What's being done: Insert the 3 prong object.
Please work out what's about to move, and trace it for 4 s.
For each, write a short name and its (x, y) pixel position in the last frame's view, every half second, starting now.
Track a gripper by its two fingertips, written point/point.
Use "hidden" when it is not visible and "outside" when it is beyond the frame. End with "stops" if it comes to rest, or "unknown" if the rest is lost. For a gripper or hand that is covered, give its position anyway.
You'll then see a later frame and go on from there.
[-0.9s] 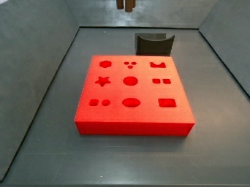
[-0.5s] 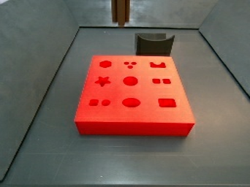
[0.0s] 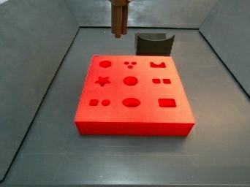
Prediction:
brown three-prong peg: (119, 16) (127, 19) (130, 27) (132, 34) (133, 42) (129, 45) (128, 52) (127, 58) (127, 60)
gripper: outside (136, 14)/(119, 12) (136, 22)/(120, 21) (140, 33)/(124, 32) (140, 42)/(125, 41) (136, 43)/(122, 42) (134, 51)/(120, 49) (133, 60)/(120, 59) (133, 61)/(120, 59)

